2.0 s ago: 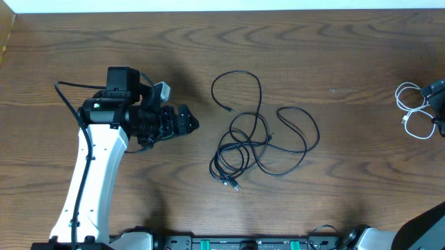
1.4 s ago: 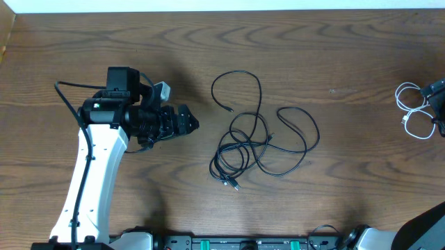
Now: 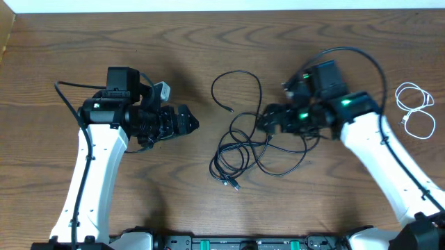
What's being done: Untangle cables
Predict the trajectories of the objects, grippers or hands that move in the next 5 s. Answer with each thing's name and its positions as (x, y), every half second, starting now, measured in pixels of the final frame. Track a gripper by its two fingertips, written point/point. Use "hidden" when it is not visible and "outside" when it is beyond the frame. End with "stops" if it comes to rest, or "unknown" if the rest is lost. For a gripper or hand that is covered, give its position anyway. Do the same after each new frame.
black USB cable: (267, 147) (267, 147) (267, 147) (263, 149) (258, 153) (258, 151) (260, 148) (261, 145) (260, 143) stops
robot's left gripper: (169, 133)/(197, 125) (169, 133)/(197, 125) (169, 133)/(197, 125) (169, 133)/(197, 125) (169, 133)/(197, 125) (169, 133)/(197, 125) (169, 133)/(197, 125) (169, 133)/(197, 125) (169, 133)/(197, 125) (167, 116)/(196, 110) (172, 143)/(174, 142)
robot's right gripper: (256, 125)/(284, 127) (253, 134)/(276, 132) (240, 138)/(252, 132) (231, 143)/(245, 135) (236, 142)/(236, 142) (228, 129)/(228, 129) (243, 117)/(243, 117) (273, 120)/(273, 120) (254, 117)/(276, 113) (244, 136)/(253, 135) (223, 143)/(235, 143)

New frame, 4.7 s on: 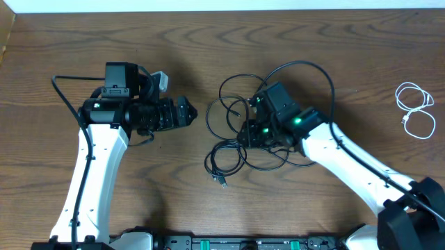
black USB cable: (233, 129) (233, 129) (233, 129) (233, 129) (233, 129) (234, 127) (235, 126) (236, 126) (235, 125) (234, 124) (225, 121)
black USB cable: (260, 141) (260, 141) (260, 141) (260, 141) (260, 141) (261, 140) (261, 139) (261, 139) (260, 138) (258, 137) (247, 133)
robot's left gripper: (167, 121)/(195, 114) (179, 156)/(180, 155) (188, 167)/(198, 163) (194, 171)/(203, 166) (206, 170)/(215, 166) (212, 170)/(213, 170) (212, 151)/(213, 151) (210, 151)/(211, 151) (210, 151)/(211, 151) (210, 151)/(211, 151) (187, 148)/(188, 148)
robot's right gripper: (237, 139)/(248, 139) (216, 141)/(225, 142) (214, 144)/(223, 147) (212, 144)/(222, 149) (213, 144)/(222, 149) (213, 141)/(223, 145) (215, 139)/(225, 144) (212, 139)/(223, 148) (212, 134)/(223, 142) (213, 134)/(218, 139) (242, 123)/(242, 123)

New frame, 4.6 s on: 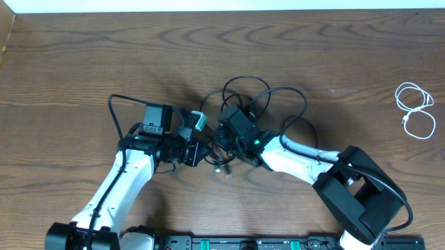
black USB cable: (234, 124) (222, 120) (201, 123) (207, 120) (212, 118) (212, 118) (212, 119) (210, 125) (208, 132) (205, 135) (202, 132)
black USB cable: (257, 137) (245, 133) (225, 137) (233, 137) (240, 137) (239, 140) (239, 143) (250, 145) (262, 147) (267, 147) (263, 145)
robot's left gripper: (210, 151)/(211, 151) (174, 150)/(176, 149) (144, 157)/(144, 156) (161, 149)/(162, 149) (176, 148)/(177, 147) (175, 148)/(176, 148) (172, 148)/(173, 148) (171, 149)/(172, 148) (143, 160)/(144, 159) (127, 178)/(127, 177) (130, 167)/(131, 166)
robot's right gripper: (217, 136)/(217, 136) (252, 120)/(252, 120) (280, 111)/(282, 112) (232, 112)/(246, 119) (213, 128)/(226, 132) (218, 138)/(222, 138) (211, 147)/(218, 145) (232, 147)/(232, 147) (285, 136)/(285, 136) (305, 132)/(305, 132) (271, 124)/(280, 123)

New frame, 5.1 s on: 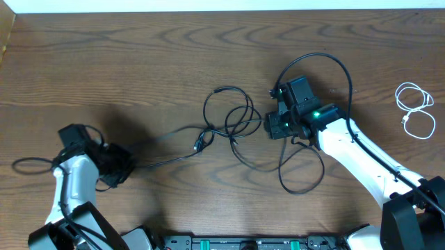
black USB cable: (202, 132) (211, 128) (215, 126) (216, 125) (217, 124) (217, 124) (217, 124) (215, 120) (213, 116) (215, 127) (215, 139)
black USB cable: (263, 144) (266, 146) (268, 147) (268, 147) (269, 147) (269, 147) (269, 147) (267, 144) (263, 142) (262, 152) (260, 160)
robot's left gripper: (134, 165)/(136, 161) (157, 156)/(174, 142) (159, 155)/(177, 142) (159, 154)/(177, 141) (159, 154)/(177, 141) (159, 154)/(177, 141) (159, 153)/(177, 141) (160, 153)/(178, 140) (173, 146)/(190, 138) stops
robot's right gripper: (264, 125)/(280, 122) (241, 125)/(258, 118) (211, 121)/(227, 120) (203, 125)/(215, 128) (197, 120)/(203, 121) (209, 126)/(216, 129) (213, 122)/(221, 125) (211, 119)/(211, 119) (193, 113)/(193, 113) (193, 149)/(193, 149) (195, 178)/(195, 178)

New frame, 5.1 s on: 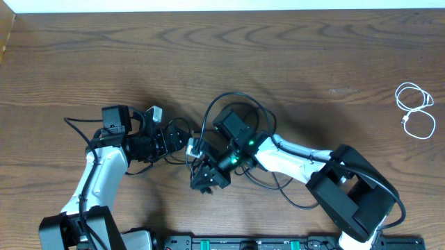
black USB cable: (214, 142) (213, 137) (213, 134) stops
robot's left gripper: (174, 145)/(191, 138) (181, 142)/(183, 141) stops
robot's right gripper: (192, 185)/(192, 185) (188, 176)/(188, 175) (180, 157)/(188, 150) (192, 139)/(192, 139) (191, 132)/(202, 132) (187, 145)/(199, 140) (185, 149)/(197, 141) (183, 145)/(196, 136) (187, 140)/(187, 140) (193, 118)/(193, 118) (218, 119)/(232, 114)

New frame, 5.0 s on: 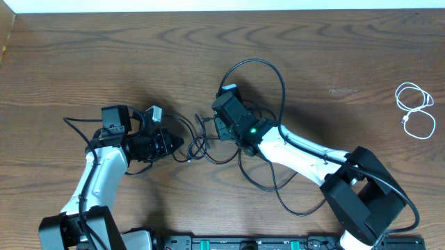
robot's left gripper: (181, 141)/(182, 141) (181, 142)/(182, 141) (175, 143)/(176, 143) (172, 144)/(173, 144) (172, 144)/(173, 144) (172, 145)/(173, 144) (171, 145)/(173, 144) (171, 145)/(173, 143) (171, 145)/(173, 143) (171, 145)/(173, 143) (173, 145)/(179, 141)
robot's right gripper: (218, 119)/(232, 114) (206, 121)/(220, 118) (203, 129)/(218, 123) (200, 136)/(216, 123) (205, 136)/(216, 120) (200, 143)/(209, 127) (199, 145)/(205, 132) (195, 148)/(202, 132) (194, 149)/(199, 134) (192, 146)/(196, 135) (191, 128)/(191, 128)

